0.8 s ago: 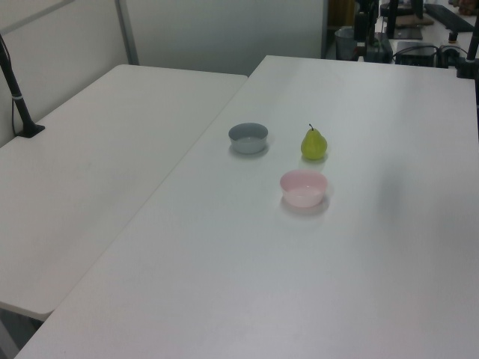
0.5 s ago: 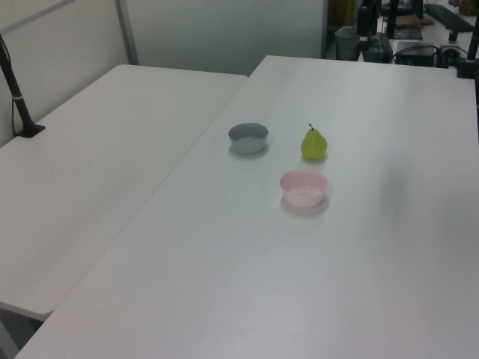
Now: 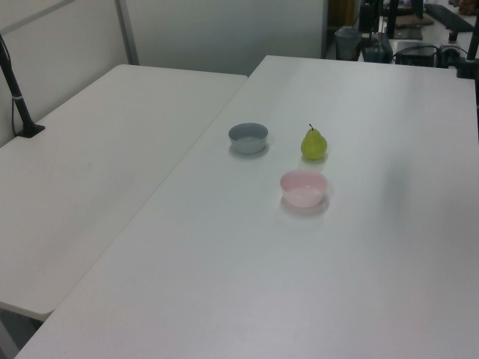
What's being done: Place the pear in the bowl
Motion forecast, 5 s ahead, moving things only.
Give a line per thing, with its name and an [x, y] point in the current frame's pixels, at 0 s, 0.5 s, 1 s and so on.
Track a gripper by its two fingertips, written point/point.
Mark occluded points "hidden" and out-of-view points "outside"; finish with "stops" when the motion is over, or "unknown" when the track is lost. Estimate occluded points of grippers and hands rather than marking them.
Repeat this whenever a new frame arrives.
green pear: [314, 145] [314, 145] [314, 145] [314, 145] [314, 145] [315, 145] [315, 144] [318, 110] [321, 82] [315, 90] [313, 116]
gripper: [373, 33]/[366, 47] [358, 43]/[350, 58] [338, 71]/[331, 87] [322, 111]/[315, 128] [316, 132]/[310, 149] [318, 137]/[313, 153] [318, 138]/[313, 153] [322, 109]/[316, 123] [326, 70]/[319, 84] [319, 83]/[312, 97] [315, 108]/[309, 124]

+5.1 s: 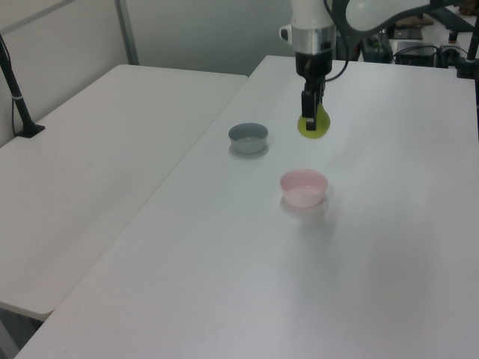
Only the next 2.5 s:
green pear: [314, 121] [311, 169] [305, 176] [305, 182] stops
gripper: [316, 113]/[311, 128] [313, 159]/[309, 175] [307, 167]/[302, 183] [306, 172]/[301, 188] [304, 169]/[298, 188] [313, 127]/[305, 146]

